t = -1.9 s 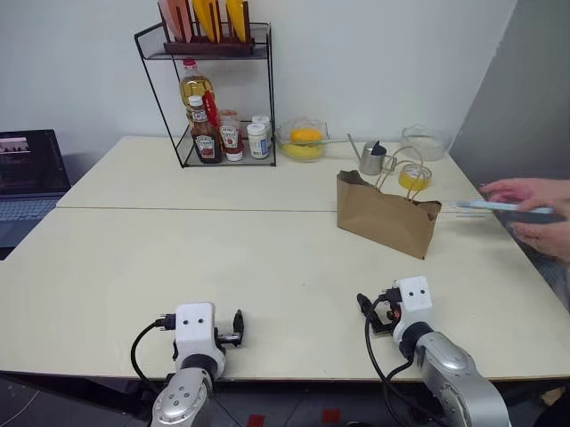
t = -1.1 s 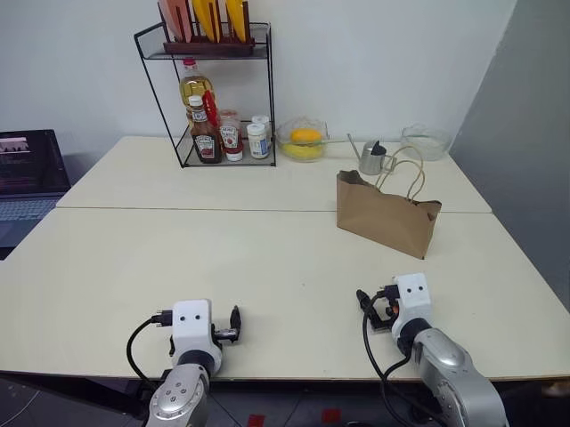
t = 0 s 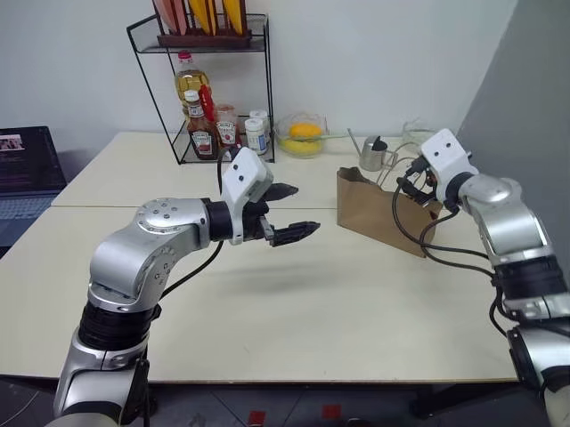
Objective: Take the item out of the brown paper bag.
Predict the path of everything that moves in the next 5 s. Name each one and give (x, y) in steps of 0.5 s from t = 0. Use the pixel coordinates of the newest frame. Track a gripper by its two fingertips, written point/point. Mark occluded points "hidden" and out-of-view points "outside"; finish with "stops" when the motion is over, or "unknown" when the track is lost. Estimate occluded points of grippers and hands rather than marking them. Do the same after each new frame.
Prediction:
brown paper bag: (387, 213) (387, 213) (355, 199) (305, 187) (288, 202) (271, 217) (274, 212) (272, 226) (271, 230) (271, 230) (275, 234)
left gripper: (298, 189)/(320, 225) (297, 190)/(319, 227) (264, 199)/(290, 232) (219, 206)/(251, 234) (206, 211)/(240, 238) (192, 216)/(229, 243) (194, 214)/(230, 241) (195, 214)/(231, 242) (215, 206)/(237, 232) (240, 196)/(245, 221) (263, 213)/(261, 218)
right gripper: (398, 180)/(426, 161) (395, 166)/(407, 158) (356, 142)/(365, 136) (310, 118)/(316, 115) (290, 131)/(296, 128) (270, 144)/(275, 141) (269, 138)/(274, 134) (266, 171)/(283, 161) (294, 211)/(308, 201) (330, 249)/(336, 243) (352, 271)/(355, 267)

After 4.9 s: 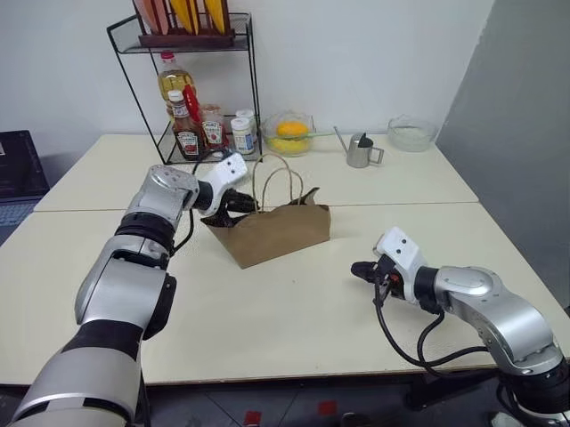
brown paper bag: (271, 230) (290, 254) (300, 263) (303, 263) (304, 263) (304, 263) (303, 260) (304, 257) (306, 254) stops
left gripper: (257, 203)/(256, 208) (285, 254)/(284, 260) (309, 274)/(302, 304) (331, 285)/(319, 331) (339, 296)/(332, 322) (338, 289)/(337, 293) (336, 273)/(335, 278) (332, 255)/(331, 259) (327, 235)/(326, 238) (317, 193)/(317, 197) (320, 189)/(319, 192)
right gripper: (351, 270)/(354, 266) (357, 276)/(360, 272) (372, 286)/(374, 282) (375, 305)/(376, 300) (372, 316)/(374, 311) (366, 323)/(367, 315) (342, 347)/(343, 320) (335, 345)/(336, 326) (331, 337)/(332, 332) (332, 341)/(333, 336) (349, 339)/(350, 310)

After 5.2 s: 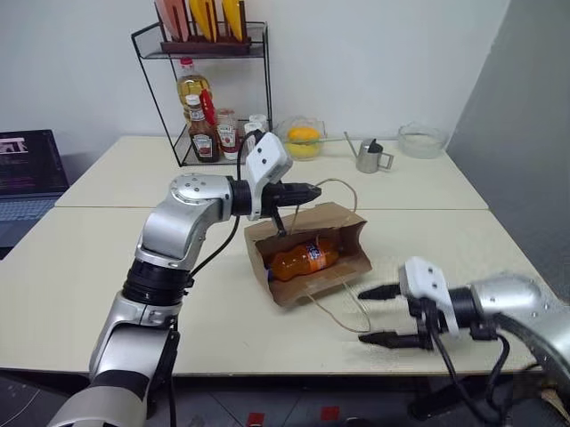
brown paper bag: (308, 253) (308, 253) (308, 254) (304, 247) (301, 244) (303, 253) (305, 261) (303, 260) (301, 253) (298, 249) (324, 256)
orange soda bottle: (305, 260) (305, 261) (305, 262) (304, 249) (305, 244) (308, 256) (312, 268) (312, 266) (310, 259) (318, 244) (368, 171)
left gripper: (322, 189)/(321, 193) (324, 188)/(323, 191) (326, 188)/(325, 191) (327, 188)/(326, 191) (325, 188)/(325, 191) (323, 187)/(322, 191) (321, 187)/(320, 190) (323, 187)/(322, 190) (322, 188)/(321, 191) (309, 188)/(308, 192) (303, 188)/(302, 192)
right gripper: (358, 337)/(358, 296) (301, 273)/(322, 247) (292, 276)/(305, 243) (290, 266)/(301, 237) (295, 260)/(301, 237) (303, 272)/(303, 242) (310, 285)/(305, 247) (300, 281)/(298, 250) (298, 272)/(299, 247) (305, 260)/(310, 229) (354, 175)/(370, 157)

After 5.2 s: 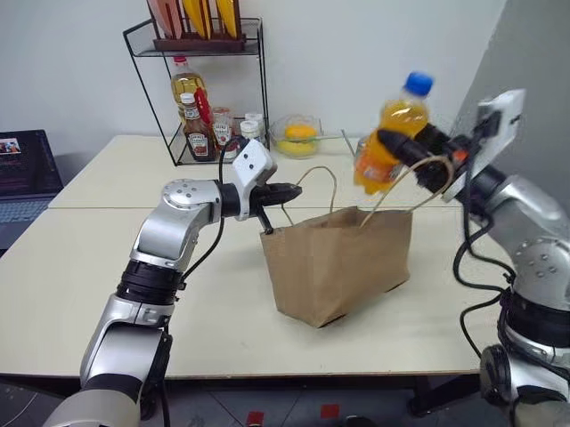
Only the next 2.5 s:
brown paper bag: (337, 261) (318, 251) (276, 241) (272, 238) stops
orange soda bottle: (392, 137) (414, 146) (442, 182) (429, 255) (428, 260) (428, 265)
left gripper: (302, 188)/(301, 191) (299, 179)/(298, 183) (286, 164)/(285, 168) (267, 165)/(271, 172) (229, 176)/(245, 190) (190, 186)/(218, 207)
right gripper: (378, 134)/(398, 124) (399, 142)/(423, 134) (425, 185)/(446, 171) (408, 262)/(419, 233) (389, 258)/(410, 229) (371, 253)/(401, 225)

